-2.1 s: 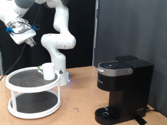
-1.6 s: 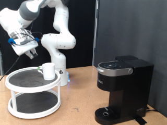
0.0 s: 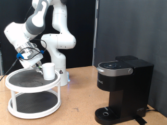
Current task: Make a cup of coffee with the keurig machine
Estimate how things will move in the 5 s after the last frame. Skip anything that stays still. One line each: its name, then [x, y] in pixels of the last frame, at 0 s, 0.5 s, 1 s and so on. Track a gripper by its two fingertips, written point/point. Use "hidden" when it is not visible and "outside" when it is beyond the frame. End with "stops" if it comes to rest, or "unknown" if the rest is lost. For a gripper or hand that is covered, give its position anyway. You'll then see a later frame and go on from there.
white mug: [48, 71] [48, 71] [48, 71] [48, 59] [52, 56] [60, 60] [68, 64] [75, 68] [77, 80] [80, 92] [87, 101]
gripper: [42, 69]/[40, 71] [41, 70]/[41, 70] [41, 69]/[41, 69] [41, 59]/[41, 59] [43, 56]/[43, 56] [53, 59]/[53, 59] [63, 63]/[63, 63] [69, 66]/[69, 66] [70, 76]/[70, 76] [72, 88]/[72, 88] [79, 97]/[79, 97]

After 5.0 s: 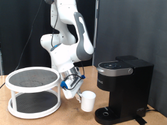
white mug: [87, 101] [96, 102] [102, 102] [103, 105] [104, 108] stops
gripper: [79, 97]/[79, 97] [88, 98]/[88, 98] [94, 98]/[94, 98] [96, 100]/[96, 100] [97, 99]/[96, 101] [96, 97]/[94, 103] [87, 93]/[86, 99] [90, 86]/[92, 92] [93, 75]/[96, 79] [94, 63]/[98, 66] [96, 52]/[100, 54]

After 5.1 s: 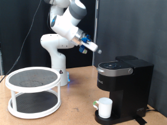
gripper: [96, 50]/[100, 52] [98, 43]/[101, 45] [98, 42]/[103, 41] [98, 43]/[105, 42] [99, 40]/[109, 39] [102, 38]/[112, 38] [102, 45]/[112, 46] [105, 52]/[112, 54] [109, 60]/[110, 60] [111, 64]/[111, 64] [110, 65]/[110, 65]

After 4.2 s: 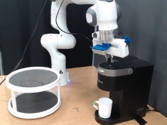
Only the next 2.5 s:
gripper: [110, 62]/[111, 62] [110, 64]/[110, 64] [110, 65]/[110, 65] [110, 65]/[110, 65] [109, 66]/[109, 66] [111, 65]/[111, 65]

